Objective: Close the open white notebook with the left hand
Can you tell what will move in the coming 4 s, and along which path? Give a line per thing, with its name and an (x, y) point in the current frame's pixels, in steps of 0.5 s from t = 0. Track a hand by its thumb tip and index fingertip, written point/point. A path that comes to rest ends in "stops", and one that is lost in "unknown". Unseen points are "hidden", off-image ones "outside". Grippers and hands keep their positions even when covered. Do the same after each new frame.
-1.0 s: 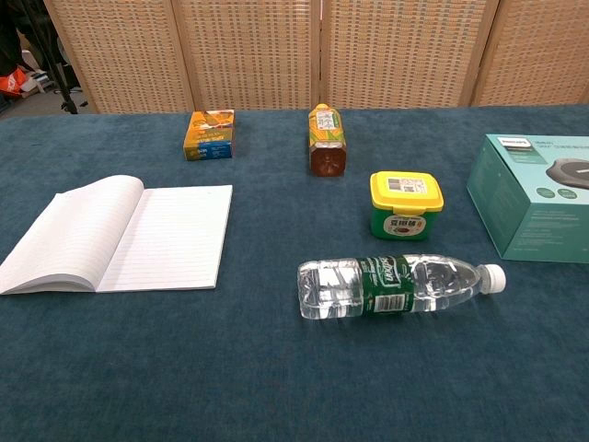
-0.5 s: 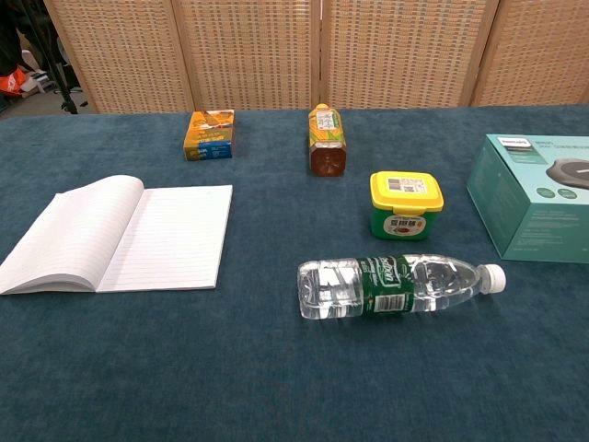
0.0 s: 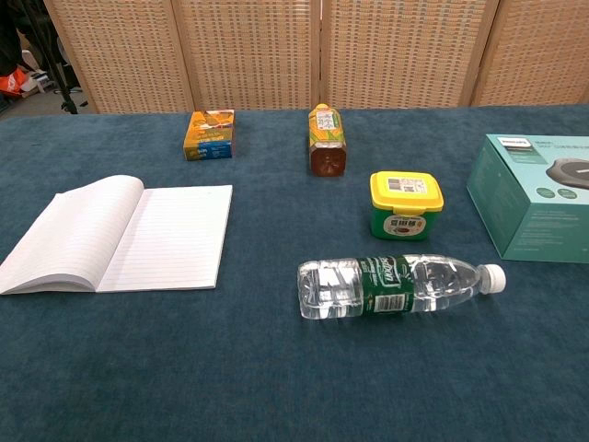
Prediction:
white notebook: (120, 238) (120, 238) (120, 238) (120, 238) (121, 236) (125, 230) (135, 213) (152, 215) (169, 228)
left robot hand: outside (15, 281)/(50, 188) (29, 289)/(59, 202) (39, 293)/(66, 209) (44, 291)/(67, 211) (45, 271)/(72, 198) (54, 235)/(101, 170) (81, 211)/(146, 160) (108, 199)/(169, 130)

